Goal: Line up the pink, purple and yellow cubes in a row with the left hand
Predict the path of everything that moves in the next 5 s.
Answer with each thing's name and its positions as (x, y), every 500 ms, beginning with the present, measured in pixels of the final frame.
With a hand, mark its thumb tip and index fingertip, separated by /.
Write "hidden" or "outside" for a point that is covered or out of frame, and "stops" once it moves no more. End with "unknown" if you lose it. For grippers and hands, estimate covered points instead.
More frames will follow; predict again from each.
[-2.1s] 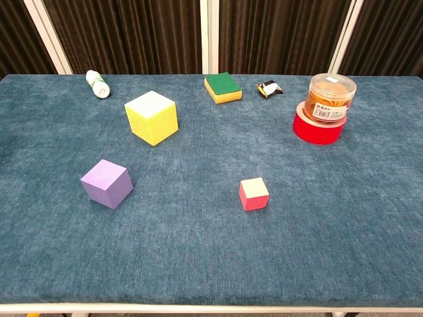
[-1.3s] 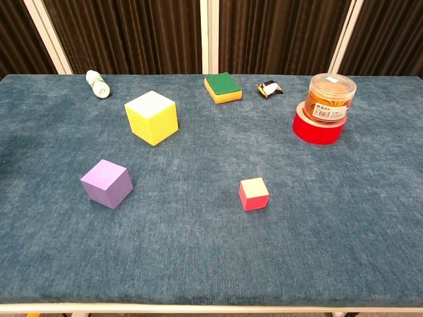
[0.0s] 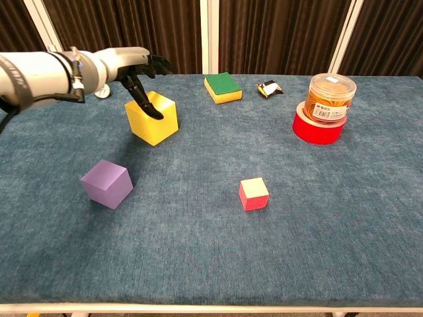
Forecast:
yellow cube: (152, 118) (152, 118) (155, 116) (189, 123) (201, 144) stops
purple cube: (107, 184) (107, 184) (107, 184) (107, 184) (107, 184) (107, 184) (107, 184) (107, 184) (107, 184) (116, 153) (143, 131)
five-fingered robot hand: (161, 118)/(171, 69) (159, 127)/(169, 79) (166, 124)/(173, 90) (192, 135)/(211, 101) (194, 152)/(227, 121) (173, 148)/(214, 108) (115, 152)/(156, 103) (94, 195)/(139, 149) (95, 198)/(127, 163) (107, 163)/(125, 133) (137, 137)/(148, 111)

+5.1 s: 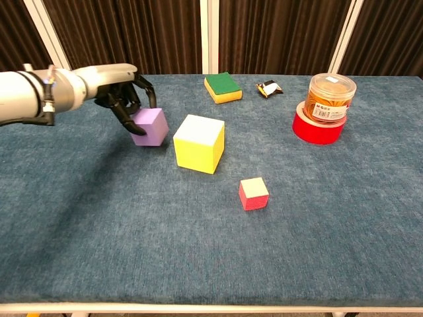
yellow cube: (200, 143) (200, 144) (207, 145) (209, 145) (209, 145) (209, 145) (209, 145) (211, 145) (214, 145) stops
purple cube: (149, 127) (167, 137) (173, 144) (176, 146) (175, 148) (175, 149) (175, 149) (177, 148) (180, 148) stops
five-fingered robot hand: (144, 133)/(153, 108) (165, 143)/(172, 117) (173, 150)/(180, 124) (176, 153)/(183, 127) (175, 153)/(191, 118) (162, 153)/(184, 104) (140, 145)/(165, 93) (150, 145)/(178, 93) (162, 145)/(190, 94) (161, 146)/(190, 97) (176, 163)/(213, 122)

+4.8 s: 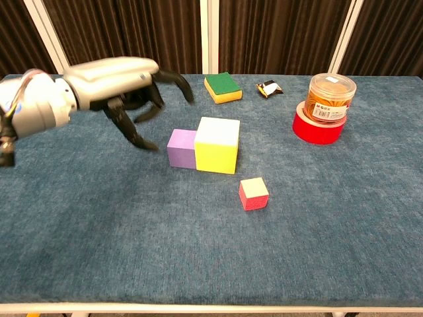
pink cube: (254, 193) (254, 193) (254, 193) (252, 194) (229, 187) (146, 141) (130, 141) (144, 141) (156, 145) (161, 149) (163, 151)
five-fingered robot hand: (157, 148)/(192, 102) (206, 185)/(245, 153) (228, 198)/(269, 173) (237, 200)/(272, 179) (217, 192)/(238, 176) (137, 149)/(151, 125) (126, 148)/(130, 127) (139, 147)/(143, 127) (153, 152)/(157, 132) (159, 154)/(164, 135) (162, 155)/(167, 135)

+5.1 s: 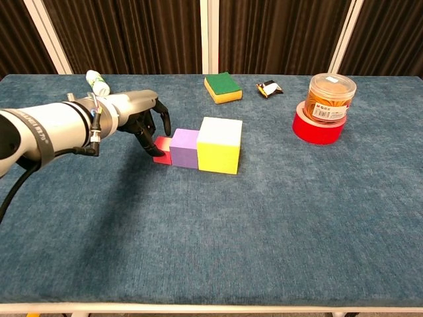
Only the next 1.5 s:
five-fingered robot hand: (163, 155)/(168, 135) (144, 149)/(157, 118) (146, 151)/(163, 115) (154, 149)/(173, 114)

